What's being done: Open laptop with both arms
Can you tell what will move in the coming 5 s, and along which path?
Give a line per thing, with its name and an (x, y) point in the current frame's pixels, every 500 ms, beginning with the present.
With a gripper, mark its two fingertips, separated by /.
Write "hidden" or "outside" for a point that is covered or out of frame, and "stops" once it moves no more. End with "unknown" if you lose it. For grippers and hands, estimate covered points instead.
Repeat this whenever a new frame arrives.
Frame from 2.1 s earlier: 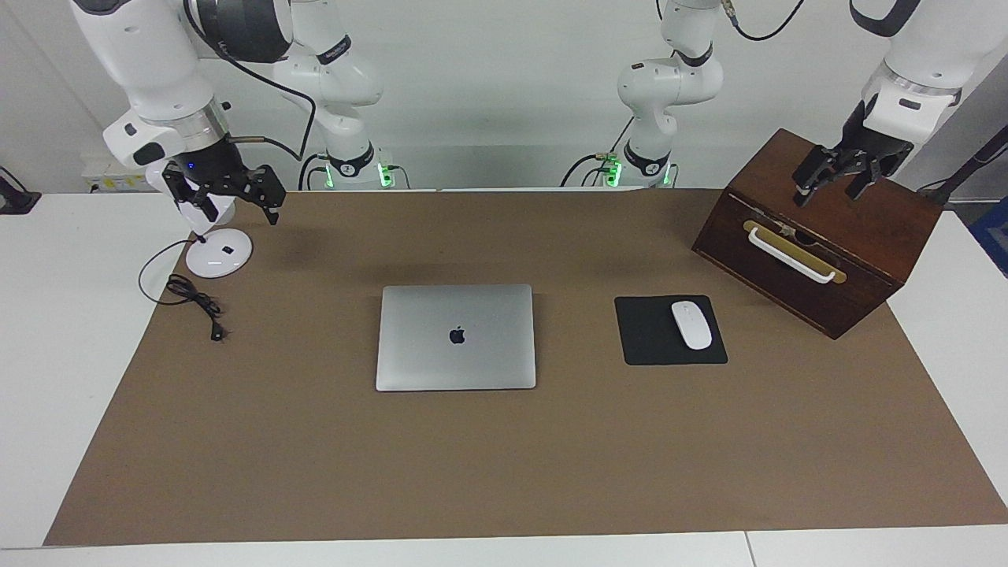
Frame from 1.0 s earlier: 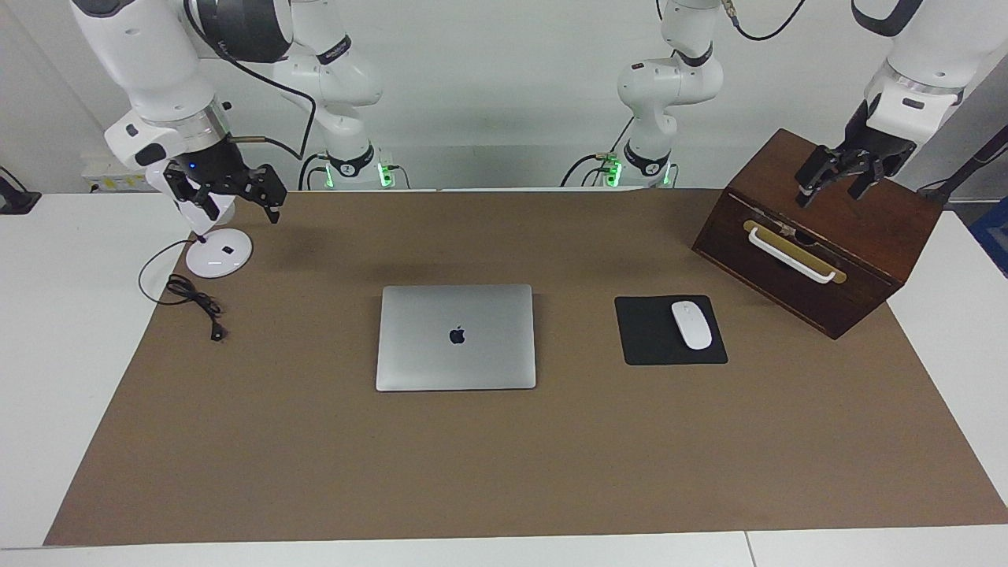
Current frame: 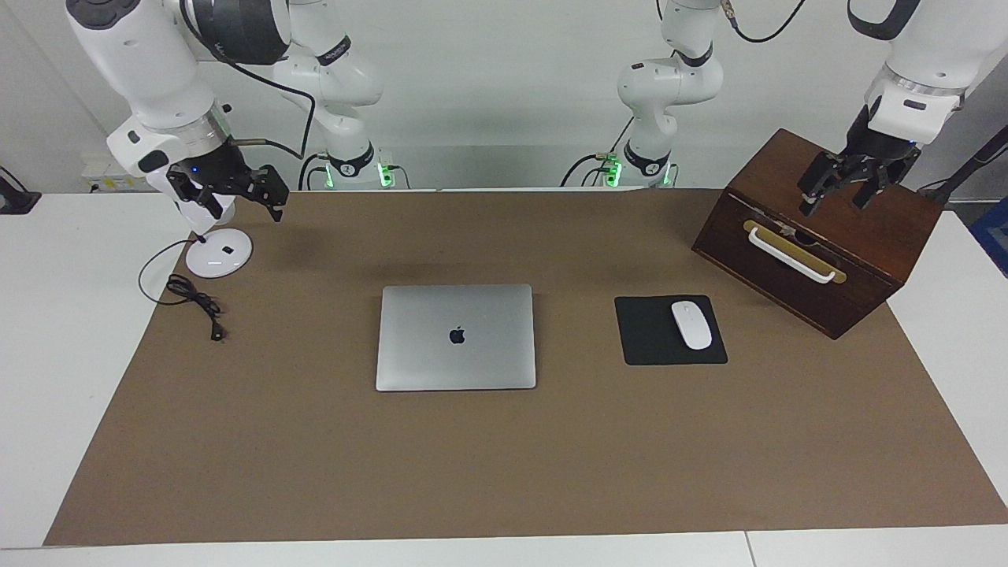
robot's left gripper: (810, 211)/(859, 202) (818, 214)/(847, 209) (846, 221)/(846, 221) (804, 242)/(804, 242) (724, 257)/(725, 257) (662, 251)/(662, 251) (619, 249)/(619, 249) (595, 257)/(596, 257) (569, 275)/(570, 275) (557, 284)/(557, 284) (547, 292)/(547, 292)
robot's right gripper: (220, 214)/(276, 217) (217, 252)/(274, 253) (278, 335)/(322, 334) (317, 361)/(359, 361) (376, 331)/(404, 330) (405, 297)/(426, 294) (414, 294)/(428, 297) (400, 293)/(407, 302) (410, 279)/(414, 289) stops

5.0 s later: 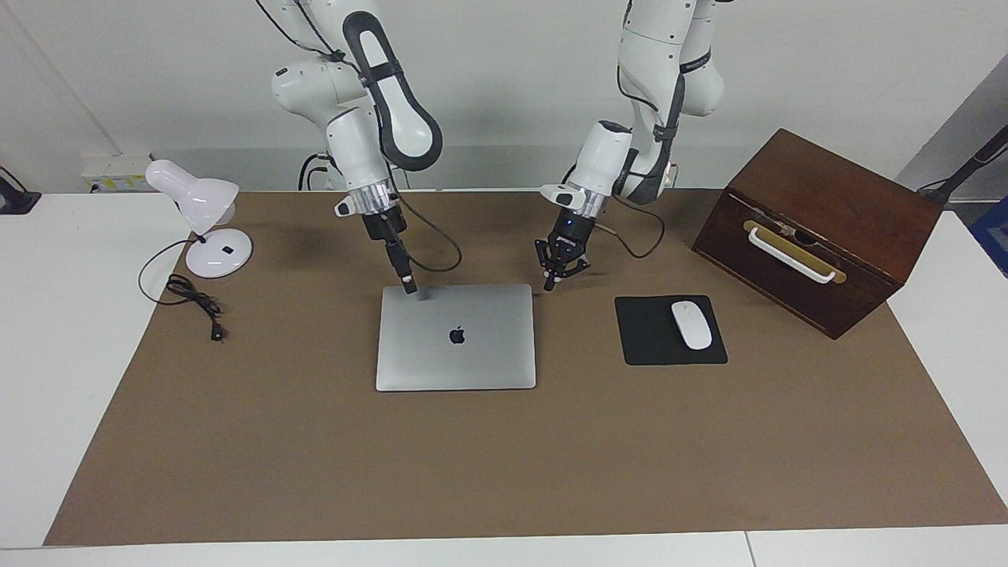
robot's left gripper: (547, 291)/(548, 291) (532, 298)/(532, 298) (527, 302)/(528, 302) stops
robot's right gripper: (408, 281)/(412, 292) (407, 284)/(412, 295) (406, 284)/(412, 295) (406, 284)/(412, 295) (407, 286)/(412, 297) (409, 288)/(415, 299) (411, 294)/(416, 304) (422, 303)/(426, 312) (411, 317)/(416, 323) (405, 328)/(409, 333) (401, 336)/(404, 339)

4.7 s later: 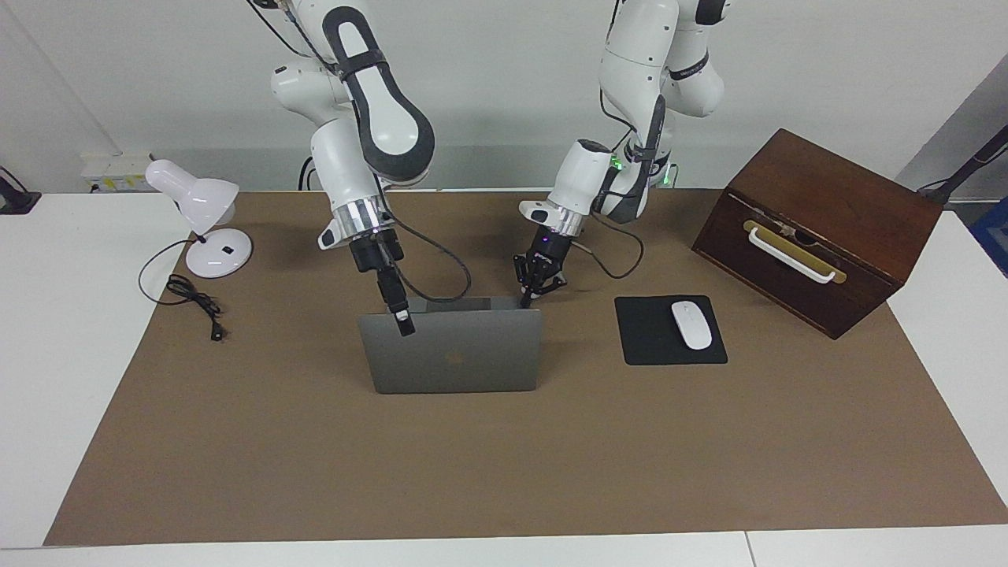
robot's left gripper: (524, 307)/(525, 308) (524, 307)/(525, 308) (524, 307)/(525, 308) (524, 307)/(525, 308) (524, 307)/(525, 307) (524, 307)/(525, 308) (531, 312)/(532, 312) (541, 305)/(541, 306) (589, 288)/(590, 288) (668, 262)/(707, 271) (766, 222)/(821, 225)
robot's right gripper: (406, 331)/(409, 334) (397, 340)/(399, 343) (388, 353)/(389, 356) (388, 361)/(390, 365) (438, 329)/(442, 331) (447, 288)/(449, 278) (427, 240)/(445, 188) (273, 255)/(326, 205) (209, 224)/(275, 199) (183, 170)/(246, 170) (207, 205)/(260, 209)

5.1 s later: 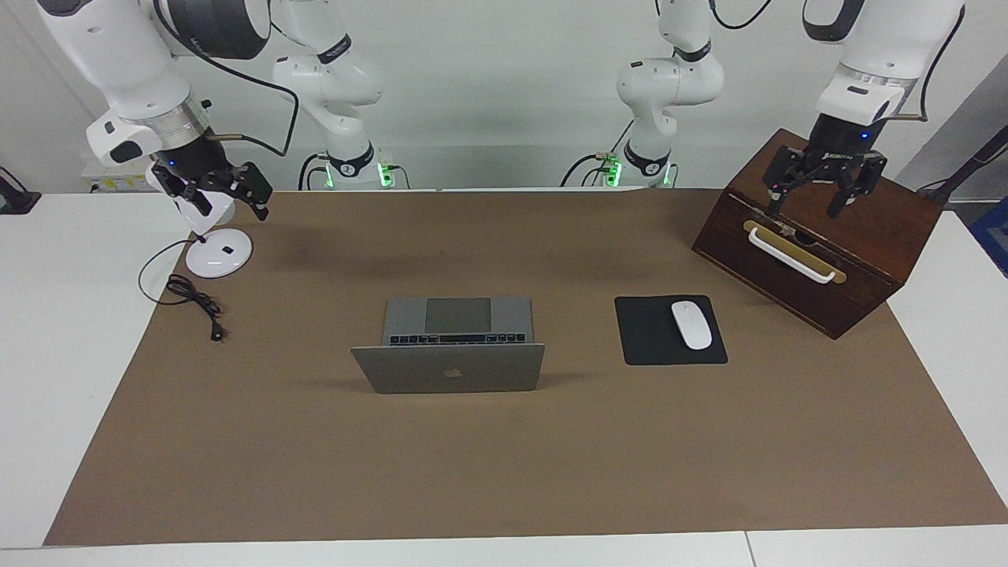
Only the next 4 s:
robot's left gripper: (778, 210)/(832, 213) (798, 185)/(854, 186) (795, 198)/(848, 196) stops
robot's right gripper: (209, 212)/(261, 216) (193, 230)/(250, 233) (193, 235)/(255, 233) (196, 236)/(258, 233) (213, 235)/(275, 232) (249, 232)/(311, 226) (236, 227)/(296, 223) (228, 203)/(284, 203) (229, 201)/(286, 201)

